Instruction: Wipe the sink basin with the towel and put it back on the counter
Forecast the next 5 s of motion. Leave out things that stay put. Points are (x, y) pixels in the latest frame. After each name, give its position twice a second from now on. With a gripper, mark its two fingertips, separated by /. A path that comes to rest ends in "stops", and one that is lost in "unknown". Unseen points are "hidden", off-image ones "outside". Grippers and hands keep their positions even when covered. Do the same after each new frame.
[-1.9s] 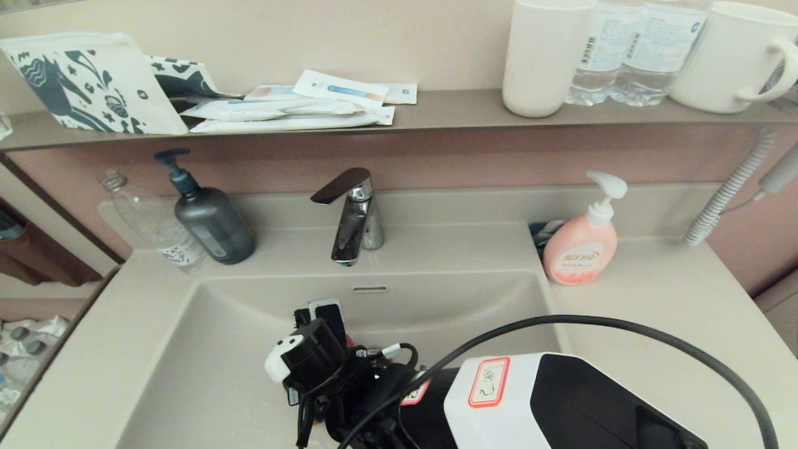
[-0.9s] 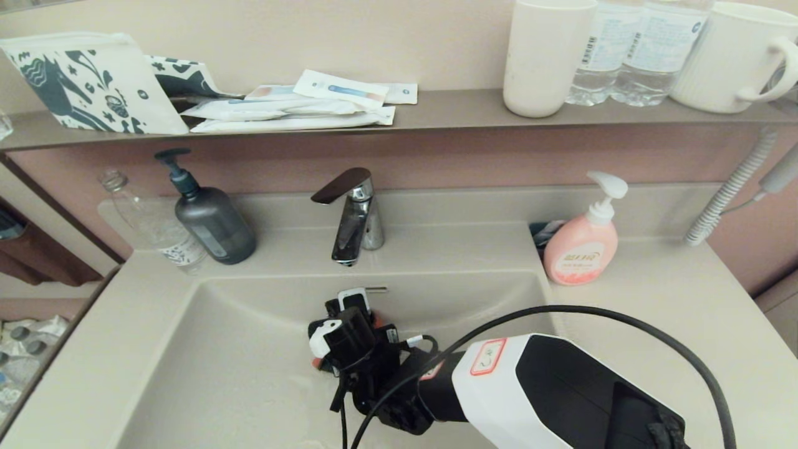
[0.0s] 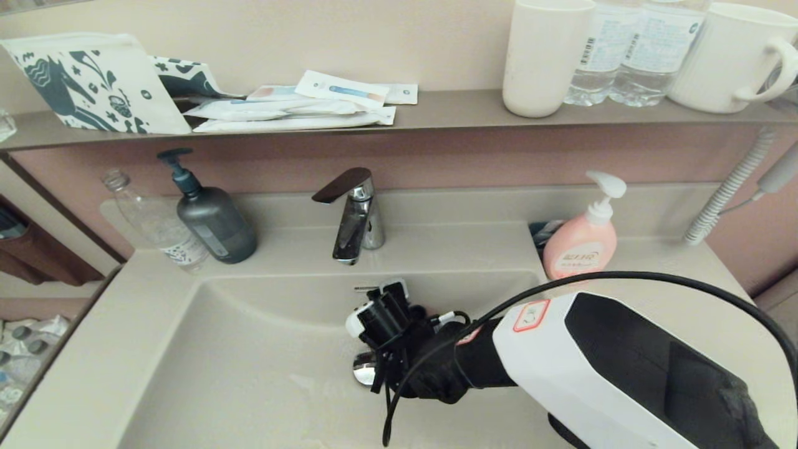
black and red towel: (408, 333) (443, 327) (463, 326) (409, 331) (388, 337) (374, 341) (409, 329) (429, 320) (388, 325) (360, 328) (365, 323)
robot's right gripper: (423, 316)/(425, 316) (466, 306)/(468, 305) (478, 302)/(480, 302) (422, 305)/(423, 305) (376, 328)/(377, 328) (377, 333)/(378, 333) (426, 319)/(427, 319) (442, 287)/(443, 287) (387, 299)/(388, 298) (353, 307)/(355, 307) (363, 294)/(364, 294)

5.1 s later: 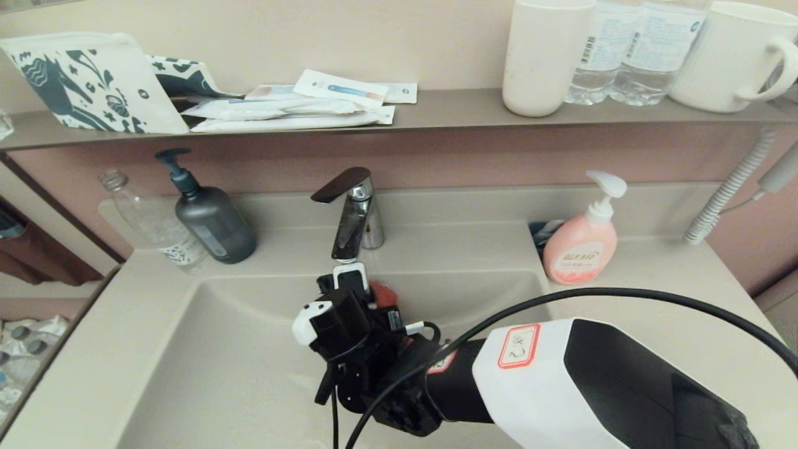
black and red towel: (367, 322) (407, 310) (441, 302) (482, 305) (521, 310) (546, 334) (559, 378) (587, 410) (690, 432) (680, 417) (633, 405)
robot's right gripper: (367, 294)/(369, 294) (408, 277)/(410, 277) (446, 272)/(447, 272) (490, 271)/(491, 271) (540, 269)/(542, 269) (581, 310)/(583, 309) (576, 357)/(578, 356) (614, 386)/(616, 385) (729, 399)/(731, 398) (697, 376)/(699, 376) (625, 381)/(627, 380)

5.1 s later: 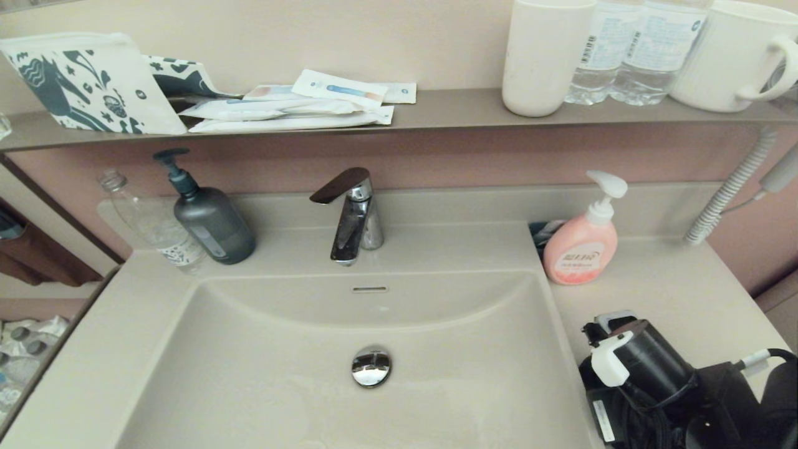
black and red towel: (622, 403) (615, 397) (615, 402) (617, 406) (611, 391) (604, 367) (599, 351) (619, 385) (659, 417) (686, 393) (713, 369)
robot's right gripper: (613, 386)/(615, 386) (590, 386)/(592, 386) (602, 394)/(603, 394) (610, 398)/(612, 398) (592, 371)/(593, 372) (581, 342)/(582, 343) (582, 320)/(583, 321) (611, 376)/(613, 376) (676, 404)/(678, 404) (739, 372)/(741, 373) (734, 339)/(736, 339)

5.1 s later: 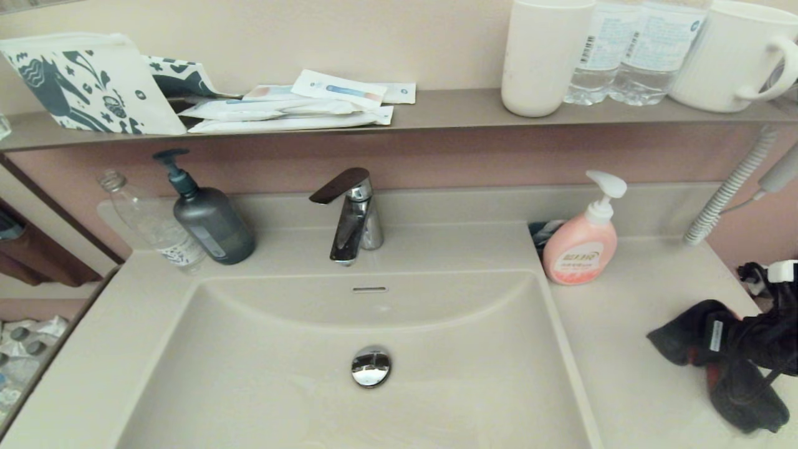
black and red towel: (721, 363) (646, 377) (637, 414) (649, 390) (663, 357) (640, 359) (639, 393) (694, 408) (706, 377) (687, 353) (671, 347)
robot's right gripper: (710, 336)/(712, 337) (629, 364)/(630, 364) (629, 412)/(631, 412) (693, 379)/(695, 379) (673, 329)/(675, 329) (613, 324)/(615, 324) (639, 385)/(641, 385) (715, 402)/(717, 402) (715, 360)/(717, 360) (676, 321)/(678, 321) (655, 308)/(701, 311)

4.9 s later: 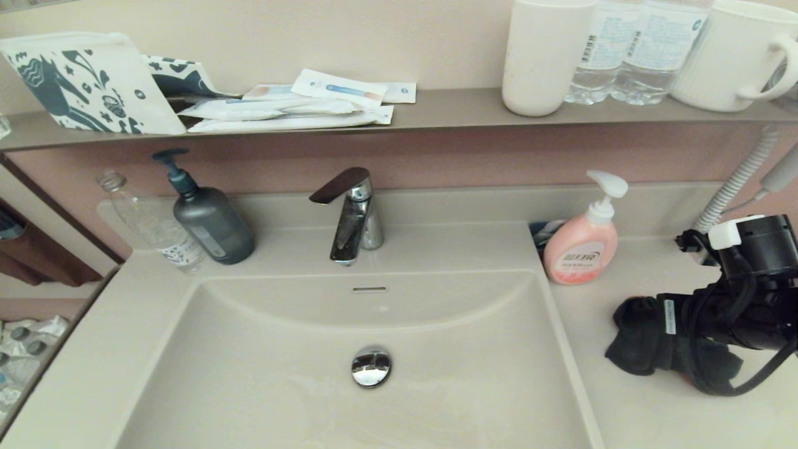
robot's right gripper: (653, 310)/(689, 312) (684, 312)/(735, 315) (763, 326)/(765, 326) outside outside outside outside outside outside outside outside

